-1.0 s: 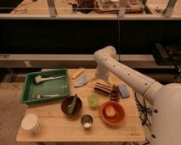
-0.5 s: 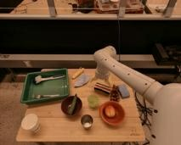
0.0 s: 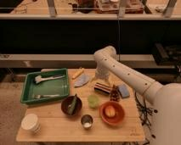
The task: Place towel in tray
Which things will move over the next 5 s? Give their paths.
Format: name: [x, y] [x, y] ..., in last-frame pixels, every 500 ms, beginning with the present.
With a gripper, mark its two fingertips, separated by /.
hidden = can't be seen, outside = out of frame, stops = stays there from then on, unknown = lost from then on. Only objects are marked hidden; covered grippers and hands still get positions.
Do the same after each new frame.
light blue towel: [82, 81] [82, 81] [82, 81] [82, 81] [82, 81] [82, 81] [82, 81] [83, 82] [82, 79] [76, 74] [65, 75]
robot's right gripper: [109, 86]/[91, 82] [109, 86]/[91, 82] [109, 86]/[91, 82] [105, 83]/[88, 78] [94, 75]/[78, 70] [91, 76]/[76, 73] [90, 78]/[77, 77] [85, 81]/[81, 81] [84, 77]/[83, 77] [78, 70]/[77, 70] [63, 71]/[62, 71]

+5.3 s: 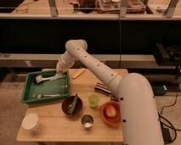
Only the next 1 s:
robot's right gripper: [58, 72]/[57, 72] [60, 71]/[59, 71] [60, 68]/[59, 68]

